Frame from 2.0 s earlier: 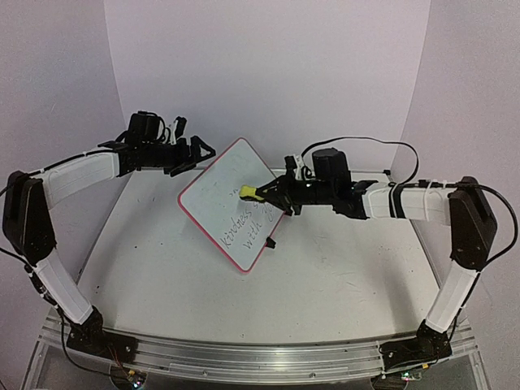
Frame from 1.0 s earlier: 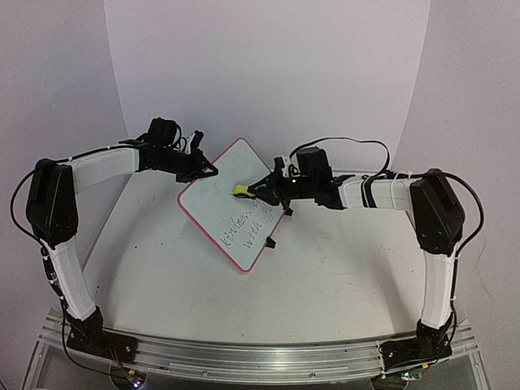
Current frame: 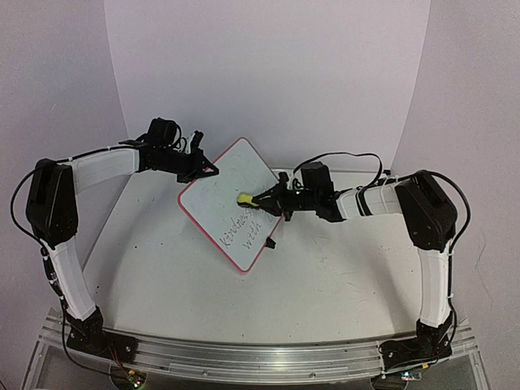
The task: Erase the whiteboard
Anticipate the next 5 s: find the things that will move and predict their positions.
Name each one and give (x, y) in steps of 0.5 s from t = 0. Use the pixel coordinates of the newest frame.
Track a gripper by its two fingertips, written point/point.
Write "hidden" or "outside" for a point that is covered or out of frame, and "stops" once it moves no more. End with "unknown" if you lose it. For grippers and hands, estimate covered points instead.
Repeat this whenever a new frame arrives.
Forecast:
yellow eraser: (249, 202) (238, 184) (246, 187) (240, 197) (232, 206) (234, 216) (234, 229) (232, 220) (218, 202) (226, 194) (242, 193)
right gripper: (252, 199)/(254, 204) (242, 182)/(245, 186) (250, 185)/(252, 189) (243, 196)/(246, 200) (235, 205)/(238, 209) (237, 215)/(240, 219) (238, 228)/(240, 232) (236, 219)/(239, 223) (222, 200)/(225, 205) (230, 193)/(232, 198) (246, 192)/(248, 196)

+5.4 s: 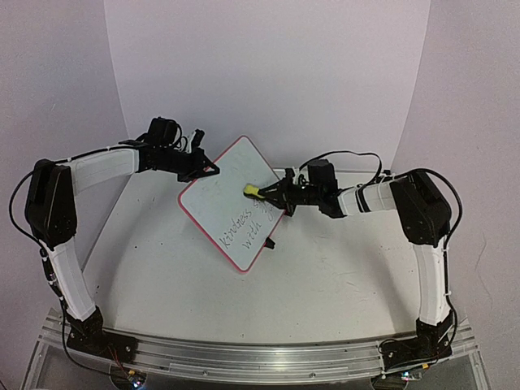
yellow eraser: (254, 192) (245, 168) (245, 168) (247, 171) (242, 169) (248, 176) (254, 177) (261, 180) (269, 195) (255, 206) (254, 208)
right gripper: (258, 191)/(260, 195) (249, 167)/(251, 172) (248, 167)/(250, 172) (251, 171)/(252, 176) (245, 169)/(247, 173) (251, 177)/(252, 181) (257, 177)/(259, 182) (264, 180)/(266, 185) (272, 195)/(274, 199) (258, 206)/(260, 211) (257, 206)/(259, 211)

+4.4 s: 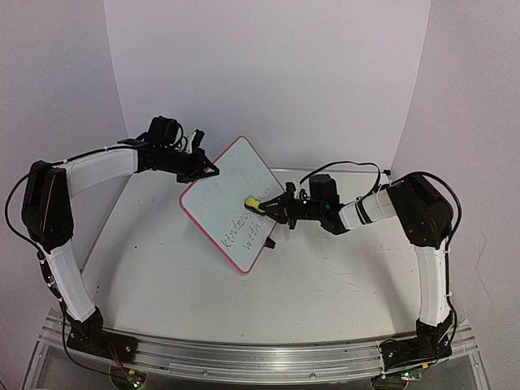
yellow eraser: (255, 206) (254, 208) (254, 210) (245, 227) (234, 249) (237, 245) (242, 234) (231, 242) (228, 241) (233, 236) (231, 240)
right gripper: (258, 206)/(260, 210) (257, 206)/(259, 211) (256, 206)/(258, 212) (244, 222)/(250, 227) (228, 243)/(240, 246) (230, 239)/(242, 242) (236, 229)/(248, 231) (225, 236)/(238, 239) (222, 235)/(234, 237) (227, 230)/(239, 233) (225, 234)/(237, 237)

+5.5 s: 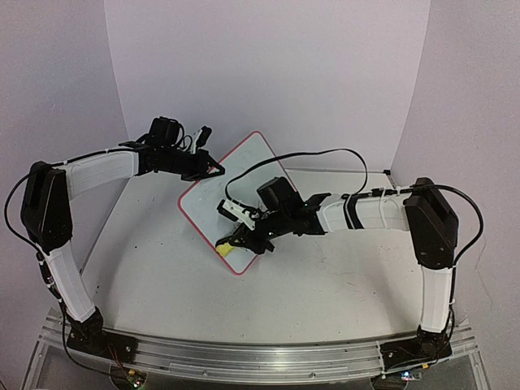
yellow eraser: (227, 247) (246, 226) (243, 233) (231, 250) (228, 252) (231, 246) (229, 249) (243, 239) (242, 237) (239, 229) (249, 216)
right gripper: (220, 241)/(232, 244) (240, 221)/(252, 224) (237, 228)/(249, 231) (225, 245)/(237, 247) (222, 246)/(234, 249) (224, 240)/(236, 242) (222, 244)/(234, 246) (237, 234)/(249, 236) (236, 232)/(248, 234) (233, 224)/(245, 226) (243, 211)/(255, 213)

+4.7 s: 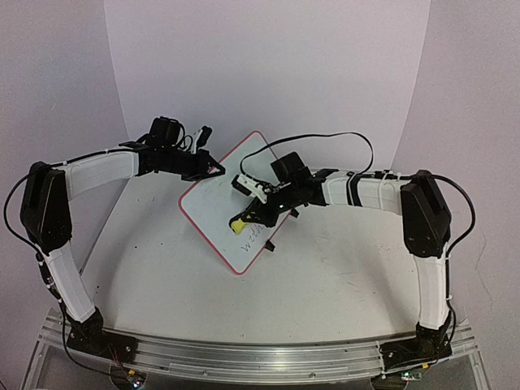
yellow eraser: (240, 223) (256, 211) (227, 244) (237, 237) (255, 219) (273, 200) (290, 182) (271, 174) (268, 177) (282, 188) (288, 192)
right gripper: (233, 219)/(245, 220) (249, 206)/(261, 209) (220, 239)/(232, 241) (231, 232)/(243, 234) (250, 213)/(260, 217) (269, 194)/(278, 200) (289, 175)/(295, 182) (268, 168)/(276, 174) (267, 172)/(272, 177) (284, 183)/(285, 189) (291, 187)/(291, 193)

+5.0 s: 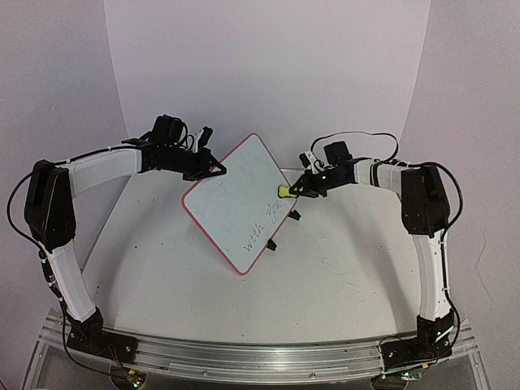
yellow eraser: (288, 192) (278, 209) (266, 227) (245, 257) (249, 251) (261, 228) (271, 214) (278, 204) (263, 229) (265, 241) (281, 232)
right gripper: (291, 187)/(291, 193) (277, 204)/(281, 208) (261, 222)/(270, 224) (240, 253)/(249, 253) (243, 246)/(254, 247) (255, 223)/(265, 224) (265, 209)/(275, 212) (273, 199)/(282, 202) (257, 224)/(268, 226) (260, 236)/(270, 237) (275, 227)/(285, 228)

